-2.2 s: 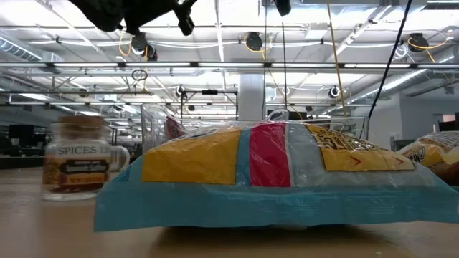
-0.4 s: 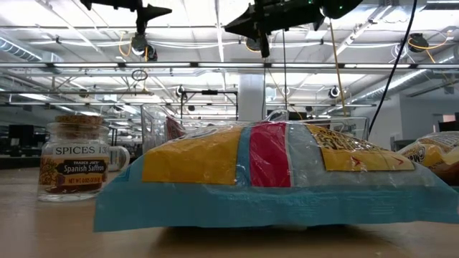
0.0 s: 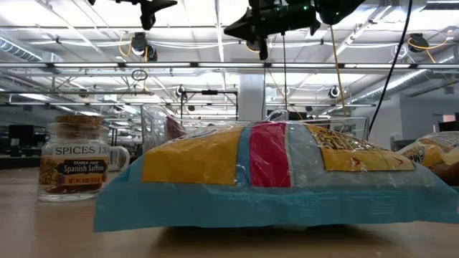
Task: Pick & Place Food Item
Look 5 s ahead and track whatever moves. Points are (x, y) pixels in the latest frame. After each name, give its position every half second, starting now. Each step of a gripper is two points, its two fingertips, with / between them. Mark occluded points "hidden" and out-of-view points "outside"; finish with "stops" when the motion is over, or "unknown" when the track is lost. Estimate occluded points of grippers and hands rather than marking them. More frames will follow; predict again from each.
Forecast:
large clear plastic bin: (215, 140) (215, 140) (215, 140) (215, 140) (215, 140) (215, 140) (215, 140) (221, 140) (227, 140) (232, 140) (235, 139)
robot's left gripper: (177, 3)/outside outside outside outside (137, 2)/outside (147, 9)/outside outside stops
robot's right gripper: (225, 29)/(225, 29) (222, 36)/(222, 36) (207, 51)/(207, 51) (200, 27)/(201, 33) outside/(192, 3) (227, 51)/(223, 67) (234, 130)/(233, 134) (236, 150)/(237, 150) (237, 151)/(238, 151) (240, 170)/(241, 167) (243, 175)/(243, 174)

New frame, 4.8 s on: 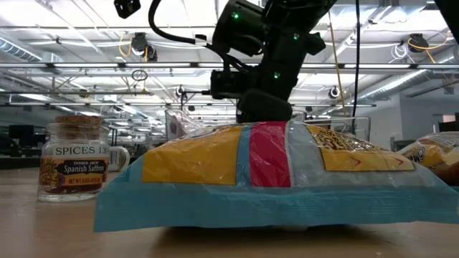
robot's left gripper: outside outside outside outside outside outside outside outside (161, 5)/outside stops
robot's right gripper: (241, 170)/(242, 168) (244, 178)/(244, 176) (246, 178)/(246, 178) (245, 172)/(245, 171) (218, 140)/(218, 140) (218, 80)/(218, 80) (247, 97)/(247, 97) (243, 131)/(243, 131) (239, 140)/(239, 140) (241, 152)/(241, 152) (240, 151)/(242, 152)

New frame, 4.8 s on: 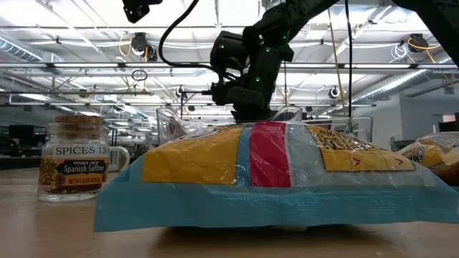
robot's left gripper: (162, 3)/outside (162, 2)/outside (111, 6)/outside (78, 38)/(84, 23) (100, 54)/(104, 35) (86, 19)/outside outside outside outside (185, 53)/(184, 11) (187, 121)/(189, 85)
robot's right gripper: (241, 152)/(241, 152) (236, 131)/(239, 134) (209, 52)/(215, 59) (202, 20)/(209, 32) (218, 1)/(223, 15) (279, 1)/(279, 13) (313, 10)/(305, 24) outside/(313, 10) outside stops

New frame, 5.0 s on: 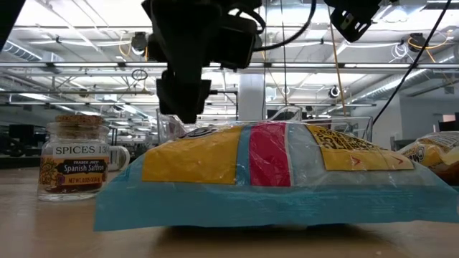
beef ramen noodle packet: (276, 179) (274, 178) (272, 177) (252, 181) (240, 167) (219, 121) (228, 60) (235, 4) hidden hidden hidden
robot's left gripper: (187, 121)/(189, 85) (193, 155)/(196, 125) (185, 163)/(187, 148) (159, 193)/(159, 184) (160, 157)/(160, 157) (194, 42)/(194, 42) outside outside outside outside outside
robot's right gripper: outside outside outside outside outside outside/(316, 6) outside outside outside outside outside

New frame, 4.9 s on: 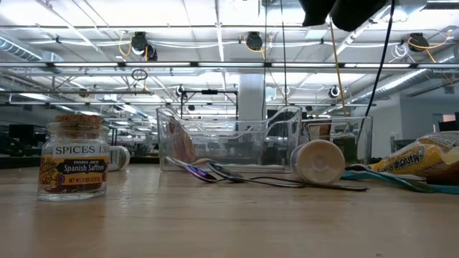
beef ramen noodle packet: hidden hidden hidden (131, 1) (142, 10) (151, 22) (147, 28) (152, 33) (162, 37) (167, 37) (171, 38)
robot's left gripper: outside outside outside outside outside outside outside outside outside (148, 3)/(148, 3) (150, 3)/(150, 3)
robot's right gripper: outside outside outside outside outside outside outside outside outside/(210, 2) outside outside/(205, 18)

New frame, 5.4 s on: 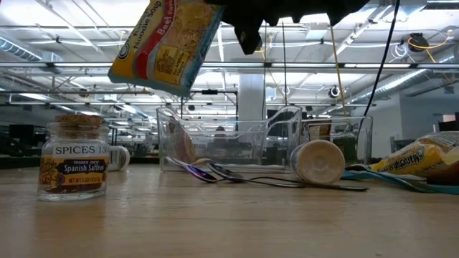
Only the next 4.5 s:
beef ramen noodle packet: (169, 37) (170, 36) (206, 69) (223, 59) (232, 45) (241, 30) (252, 16) (260, 7) (255, 7) (254, 4)
robot's left gripper: (149, 3)/(149, 3) (154, 2)/(151, 1) outside outside outside outside outside outside outside outside
robot's right gripper: outside/(204, 6) outside (212, 23)/(212, 23) outside outside outside outside outside outside outside

